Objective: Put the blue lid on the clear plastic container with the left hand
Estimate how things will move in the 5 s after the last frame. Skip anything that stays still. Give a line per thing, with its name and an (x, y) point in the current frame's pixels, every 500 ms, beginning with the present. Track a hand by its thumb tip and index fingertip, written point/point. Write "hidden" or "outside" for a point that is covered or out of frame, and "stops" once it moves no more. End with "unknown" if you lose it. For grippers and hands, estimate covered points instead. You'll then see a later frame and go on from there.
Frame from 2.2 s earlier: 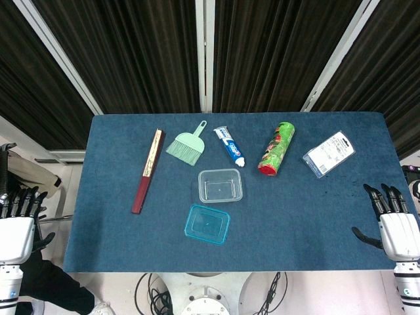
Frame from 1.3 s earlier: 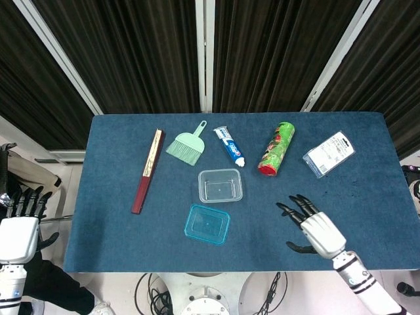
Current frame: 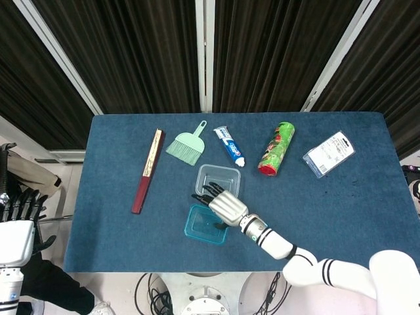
blue plastic lid: (207, 224) (207, 224) (207, 224) (207, 224) (207, 224) (208, 224) (209, 224) (211, 213) (214, 196) (219, 181) (219, 180)
left robot hand: (55, 236)/(47, 196) (61, 233)/(55, 192) (120, 228)/(133, 193) (168, 233)/(191, 201) (189, 240)/(213, 207) (196, 236)/(215, 206) (197, 236)/(216, 207) (195, 224)/(218, 194) (194, 206)/(222, 176) (198, 191)/(225, 164) (201, 190)/(227, 163)
right robot hand: (215, 225)/(192, 196) (213, 220)/(191, 190) (283, 205)/(279, 168) (334, 209)/(345, 170) (341, 215)/(355, 176) (344, 216)/(358, 177) (346, 217)/(361, 179) (346, 218)/(361, 179) stops

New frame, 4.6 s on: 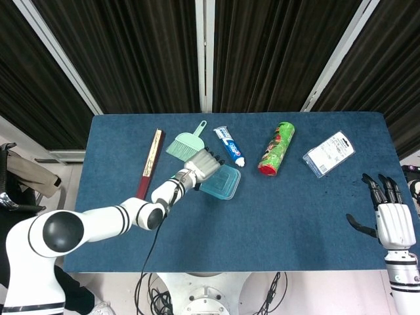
blue plastic lid: (218, 179) (220, 180) (218, 179) (217, 180) (217, 180) (217, 177) (217, 180) (217, 180) (211, 181) (217, 174) (222, 169)
clear plastic container: (217, 179) (217, 179) (217, 179) (217, 179) (217, 179) (217, 179) (217, 180) (217, 180) (213, 181) (217, 174) (222, 169)
left robot hand: (198, 189)/(224, 161) (202, 191)/(229, 163) (202, 190)/(227, 161) (202, 191)/(227, 161) (198, 195)/(222, 165) (192, 199)/(215, 169) (192, 201)/(214, 171) (183, 211)/(206, 181) (180, 217)/(203, 190) (189, 212)/(211, 183) (201, 202)/(226, 173)

